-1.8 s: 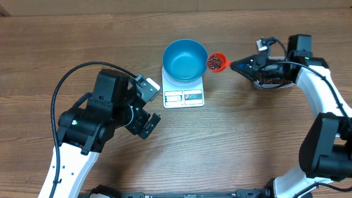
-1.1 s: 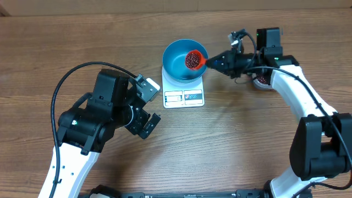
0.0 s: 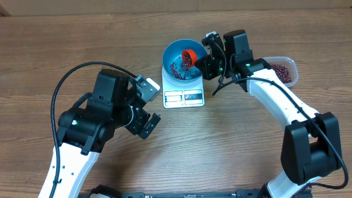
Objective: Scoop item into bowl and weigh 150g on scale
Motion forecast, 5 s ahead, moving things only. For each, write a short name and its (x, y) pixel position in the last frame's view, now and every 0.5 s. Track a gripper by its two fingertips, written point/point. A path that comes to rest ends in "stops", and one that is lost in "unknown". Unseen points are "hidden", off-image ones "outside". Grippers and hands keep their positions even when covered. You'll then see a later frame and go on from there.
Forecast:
orange measuring scoop: (190, 58) (190, 58) (196, 56) (196, 54) (197, 53) (194, 54) (184, 64) (180, 65) (176, 66) (173, 68) (176, 64)
robot's right gripper: (197, 63)/(197, 63) (197, 64)/(197, 64) (201, 63)/(201, 63) (201, 61)/(201, 61) (203, 60)/(203, 60) (199, 61)/(199, 61) (190, 69)/(190, 69) (186, 71)/(186, 71) (183, 70)/(183, 70) (181, 72)/(181, 72) (180, 70)/(180, 70)

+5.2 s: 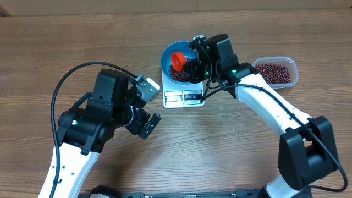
orange measuring scoop: (179, 62) hidden hidden hidden hidden (273, 75) (273, 74) (277, 72) (282, 70) (274, 64) (236, 61)
robot's right gripper: (186, 66)/(186, 66) (270, 52)/(270, 52) (287, 66)/(287, 66) (279, 75)/(279, 75) (270, 79)/(270, 79) (271, 80)/(271, 80) (276, 77)/(276, 77) (283, 76)/(283, 76) (288, 76)/(288, 76) (281, 70)/(281, 70) (245, 68)/(245, 68)

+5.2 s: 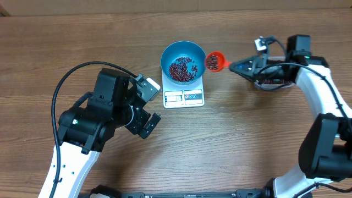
orange measuring scoop: (218, 62) (193, 59) (195, 52) (194, 52) (198, 41) (196, 38) hidden hidden hidden hidden hidden
robot's right gripper: (229, 68)/(229, 68) (202, 64)/(202, 64) (203, 58)/(203, 58) (202, 58)/(202, 58) (204, 52)/(204, 52) (208, 46)/(208, 46) (274, 54)/(274, 54) (281, 69)/(281, 69) (284, 75)/(284, 75) (283, 79)/(283, 79) (278, 83)/(278, 83)

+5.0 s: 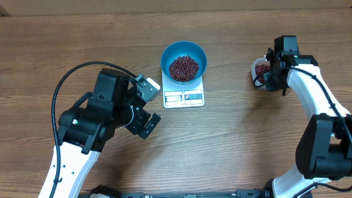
orange measuring scoop: hidden hidden (276, 76) (275, 76) (274, 75) (275, 74) (279, 73) (279, 74) (278, 71) (277, 67) (263, 63)
robot's right gripper: (278, 83)/(278, 83) (273, 83)/(273, 83) (274, 83)/(274, 83) (269, 82)/(269, 82) (278, 81)/(278, 81) (280, 81)/(280, 81) (284, 79)/(284, 79) (285, 81)/(285, 81) (284, 79)/(284, 79) (285, 74)/(285, 74) (272, 71)/(272, 71)

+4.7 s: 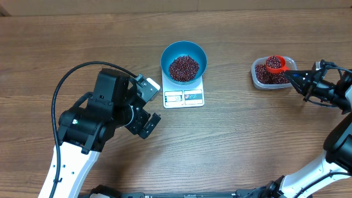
orange measuring scoop: (277, 65) (254, 63) (230, 63) (211, 64) (194, 61) (194, 56) (194, 54) (194, 52) (193, 48) (191, 47) (191, 44)
robot's right gripper: (284, 74)/(284, 74) (259, 71)/(259, 71) (241, 71)/(241, 71) (221, 72)/(221, 72) (206, 67)/(206, 67) (205, 63)/(205, 63) (206, 61)/(206, 61) (206, 59)/(206, 59) (202, 57)/(202, 57) (204, 51)/(204, 51) (201, 53)/(201, 53)

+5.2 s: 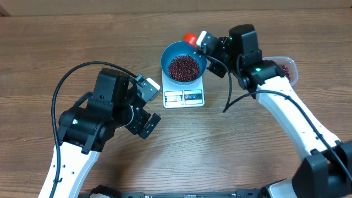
orange measuring scoop: (191, 40) (245, 47) (278, 51) hidden hidden (271, 73) (270, 72) (272, 70) (278, 67) (262, 61) (234, 59)
robot's right gripper: (206, 51)/(206, 51) (272, 49)/(272, 49) (283, 68)/(283, 68) (283, 77)/(283, 77) (272, 81)/(272, 81) (264, 81)/(264, 81) (272, 77)/(272, 77) (273, 78)/(273, 78) (285, 77)/(285, 77) (275, 70)/(275, 70) (226, 68)/(226, 68)

